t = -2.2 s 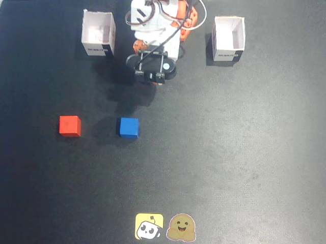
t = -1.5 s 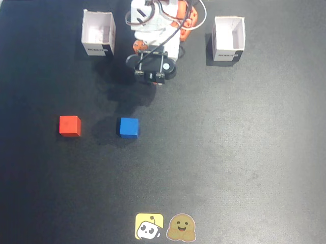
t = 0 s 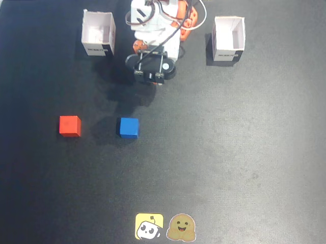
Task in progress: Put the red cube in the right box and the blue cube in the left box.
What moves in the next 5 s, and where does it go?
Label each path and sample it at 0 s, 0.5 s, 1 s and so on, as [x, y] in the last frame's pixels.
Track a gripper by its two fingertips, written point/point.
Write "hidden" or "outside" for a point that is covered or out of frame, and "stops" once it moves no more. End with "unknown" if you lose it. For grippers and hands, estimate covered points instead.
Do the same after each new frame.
red cube: [70, 126] [70, 126] [70, 126] hidden hidden hidden [70, 126] [70, 126] [70, 127] [70, 121] [65, 94]
gripper: [157, 83]/[157, 83] [146, 89]/[146, 89] [123, 99]/[123, 99] [84, 112]/[72, 110] [76, 122]/[54, 117] [79, 125]/[54, 120] [86, 125]/[62, 122] [83, 129]/[58, 125] [80, 133]/[58, 129] [81, 132]/[67, 129] [75, 108]/[60, 104]

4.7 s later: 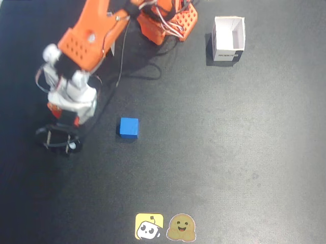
red cube: [69, 117] [62, 78] [60, 51] [68, 33] [78, 16] [91, 22] [95, 35] [96, 38] hidden [96, 38] [96, 38]
gripper: [80, 124]/[65, 121] [68, 87]/[53, 81] [61, 58]/[49, 48] [72, 40]/[63, 28] [80, 24]/[74, 11] [90, 30]/[86, 16] [93, 34]/[89, 20] [92, 36]/[91, 34] [108, 59]/[108, 59] [150, 74]/[150, 74] [153, 92]/[153, 92]

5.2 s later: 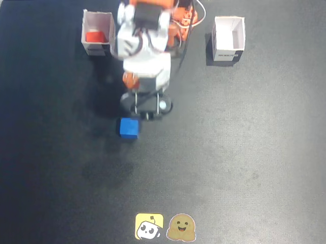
blue cube: [129, 128] hidden [129, 128] [130, 128] [132, 125] [139, 112] [145, 99] [176, 79] [206, 59] [224, 48] [232, 40]
gripper: [149, 104]/[149, 104] [137, 126]/[135, 126] [137, 134]/[120, 133] [139, 133]/[120, 133] [142, 131]/[124, 130] [142, 129]/[128, 128] [154, 106]/[139, 105] [177, 73]/[161, 75] [213, 59]/[198, 65] [227, 46]/[215, 55] [233, 37]/[223, 48]

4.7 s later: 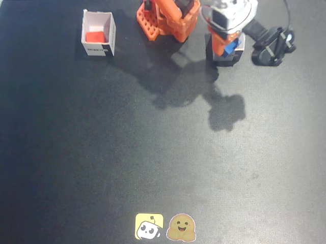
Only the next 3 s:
blue cube: [230, 44] [234, 38] [236, 32] [235, 32] [233, 35] [231, 38] [229, 42]
gripper: [231, 41]/[220, 51] [235, 33]/[226, 44] [238, 24]/[232, 36] [235, 21]/[228, 33] [236, 21]/[226, 37] [233, 31]/[233, 32] [208, 66]/[208, 66]

